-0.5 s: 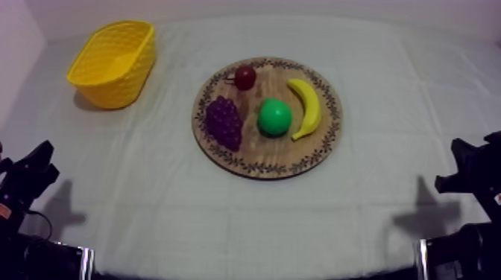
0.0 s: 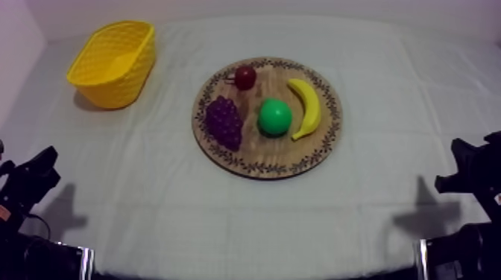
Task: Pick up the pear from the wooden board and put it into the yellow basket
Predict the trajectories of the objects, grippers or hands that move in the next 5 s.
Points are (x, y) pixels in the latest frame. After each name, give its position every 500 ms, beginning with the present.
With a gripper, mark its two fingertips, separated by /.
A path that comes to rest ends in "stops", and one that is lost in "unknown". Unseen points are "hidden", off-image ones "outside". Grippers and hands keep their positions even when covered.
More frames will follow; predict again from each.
green pear: (275, 117) (275, 117) (275, 117) (275, 117) (275, 117) (275, 117) (275, 117) (275, 117) (275, 117) (272, 110) (257, 72)
robot's left gripper: (52, 154)/(55, 153) (41, 123)/(43, 122) (54, 25)/(57, 23) (167, 0)/outside (232, 47)/(238, 46) (232, 85)/(254, 86) (219, 83)/(278, 84) (234, 92)/(286, 97) (248, 105)/(296, 109) (248, 122)/(285, 125) (247, 98)/(287, 99)

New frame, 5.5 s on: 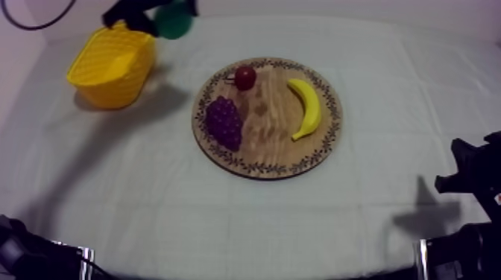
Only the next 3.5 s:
green pear: (173, 20) (106, 33) (112, 52) (113, 67) (113, 75) stops
robot's left gripper: (146, 40)/(185, 27) (92, 51)/(123, 36) (103, 70)/(130, 57) (103, 84)/(134, 71) (103, 48)/(109, 45) (62, 45)/(62, 45) (41, 135)/(41, 135) (49, 148)/(49, 148)

